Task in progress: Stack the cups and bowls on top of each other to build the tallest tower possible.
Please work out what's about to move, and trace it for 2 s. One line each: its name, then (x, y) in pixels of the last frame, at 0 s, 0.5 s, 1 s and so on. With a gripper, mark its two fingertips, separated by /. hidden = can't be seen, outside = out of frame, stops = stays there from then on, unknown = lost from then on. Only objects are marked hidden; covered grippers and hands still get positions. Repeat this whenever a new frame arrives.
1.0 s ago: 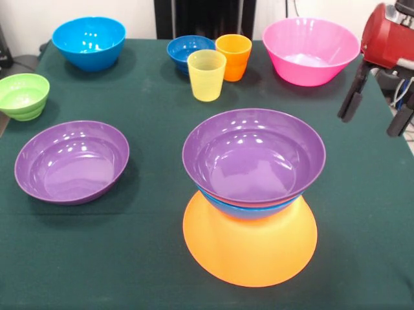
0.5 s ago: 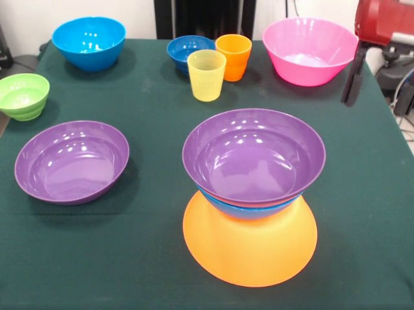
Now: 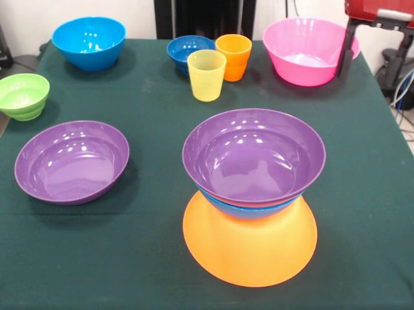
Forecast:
red robot gripper: (340, 77)/(387, 88) (323, 74)/(366, 82) (305, 74)/(344, 81) (283, 71)/(319, 79) (274, 66)/(310, 74)

